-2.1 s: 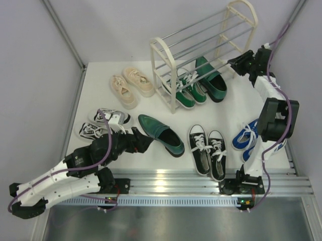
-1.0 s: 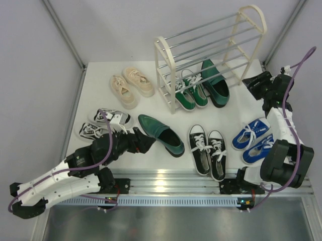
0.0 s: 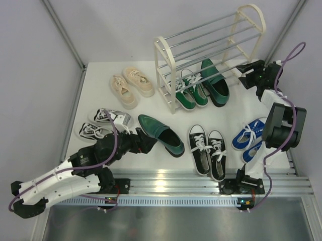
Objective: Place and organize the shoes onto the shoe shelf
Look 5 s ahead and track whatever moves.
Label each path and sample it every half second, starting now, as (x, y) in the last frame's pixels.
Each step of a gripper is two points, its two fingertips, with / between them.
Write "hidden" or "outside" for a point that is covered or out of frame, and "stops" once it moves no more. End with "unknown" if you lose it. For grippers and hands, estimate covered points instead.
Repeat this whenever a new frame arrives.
cream shoe shelf with metal rods: (207, 59) (207, 58) (208, 59) (215, 64) (226, 72) stops
green sneaker with white laces: (182, 93) (182, 93) (182, 93) (185, 95) (191, 102) (191, 102) (191, 102) (191, 102) (191, 102) (190, 102) (185, 102)
green sneaker with white laces: (195, 88) (195, 87) (195, 88) (199, 92) (206, 100) stops
dark green leather loafer: (215, 83) (215, 82) (215, 83) (220, 89) (228, 99) stops
robot's right gripper: (236, 67)/(239, 78) (235, 63)/(236, 74) (233, 64)/(233, 67) (240, 72)/(240, 74) (251, 84)/(252, 90) (249, 95)/(259, 99) (207, 131)/(210, 118) (198, 128)/(196, 118) (198, 122)/(196, 113) (197, 117)/(197, 117) (191, 119)/(191, 118)

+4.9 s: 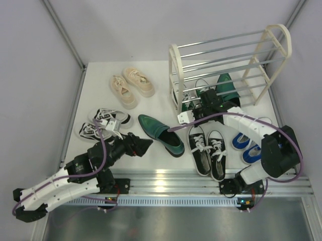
green sneaker with white laces: (206, 100) (206, 99) (206, 98) (206, 98) (206, 98) (206, 98) (206, 98) (205, 98) (201, 101) stops
robot's right gripper: (192, 118)/(192, 118) (190, 119)/(190, 118) (191, 119)/(190, 112) (196, 116)/(195, 108) (210, 120)/(209, 112) (210, 117)/(209, 108) (209, 115)/(209, 112) (207, 114)/(207, 113) (203, 116)/(203, 116) (200, 116)/(200, 116) (200, 119)/(198, 113)

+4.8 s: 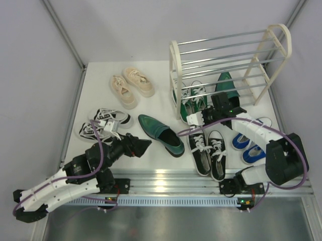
dark green leather loafer: (227, 98) (227, 98) (227, 98) (227, 98) (227, 98) (224, 97) (221, 96) (219, 96) stops
robot's left gripper: (138, 137)/(150, 140) (138, 137)/(150, 140) (138, 138)/(151, 141) (138, 139)/(150, 141) (138, 139)/(150, 142) (138, 139)/(151, 142) (138, 139)/(151, 142) (138, 139)/(151, 142) (138, 139)/(151, 142) (140, 140)/(153, 142) (148, 149)/(160, 143)
robot's right gripper: (200, 117)/(200, 115) (201, 116)/(200, 106) (220, 119)/(223, 107) (237, 120)/(236, 109) (232, 118)/(232, 115) (230, 116)/(230, 115) (228, 116)/(228, 115) (224, 116)/(224, 115) (224, 113)/(223, 104) (228, 106)/(230, 93) (219, 126)/(225, 113)

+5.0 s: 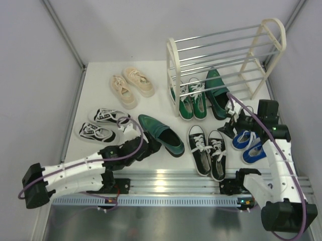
dark green leather loafer: (162, 135) (162, 135) (165, 134) (165, 134) (163, 132) (164, 126) (185, 121) (205, 116) (220, 118) (235, 120) (242, 117)
robot's left gripper: (148, 150)/(160, 143) (160, 142)/(165, 138) (161, 140)/(161, 140) (160, 143)/(160, 143) (160, 141)/(160, 141) (156, 138)/(156, 138) (149, 138)/(157, 132) (137, 136)/(145, 132) (137, 137)/(146, 134) (136, 137)/(145, 135) (135, 137)/(143, 136)
robot's right gripper: (218, 128)/(224, 116) (216, 134)/(222, 121) (213, 150)/(210, 131) (181, 151)/(173, 136) (175, 155)/(168, 144) (170, 153)/(170, 152) (194, 157)/(193, 157) (213, 150)/(213, 149) (227, 149)/(227, 148) (228, 145)/(227, 145) (231, 136)/(231, 135)

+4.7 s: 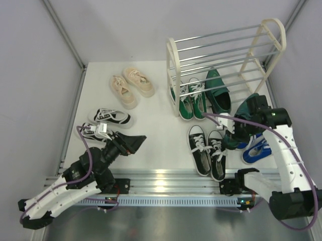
dark green leather loafer: (242, 121) (243, 114) (244, 107) (245, 101) (245, 95) (244, 99) (242, 97) (239, 95) stops
robot's right gripper: (230, 140)/(230, 139) (234, 132)/(234, 131) (241, 126)/(241, 125) (243, 123)/(243, 122) (245, 117)/(245, 116) (244, 118)/(244, 117) (242, 113)/(241, 112) (241, 113)/(238, 105) (241, 109)/(245, 94) (240, 105)/(256, 107) (244, 104)/(252, 107)

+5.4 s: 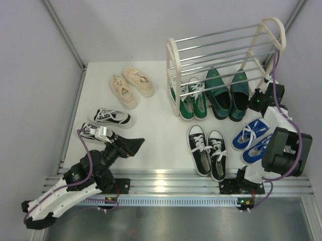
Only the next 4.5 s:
dark green leather loafer: (239, 95) (239, 96) (239, 94) (238, 91) (238, 90) (237, 90) (235, 91) (235, 91) (235, 90) (235, 86)
robot's right gripper: (247, 104)/(248, 104) (249, 101)/(249, 102) (250, 96)/(250, 96) (248, 90)/(249, 90) (248, 87)/(248, 87) (245, 93)/(246, 94) (240, 95)/(248, 98) (241, 98)/(245, 99) (242, 98)/(243, 98) (244, 94)/(244, 94)

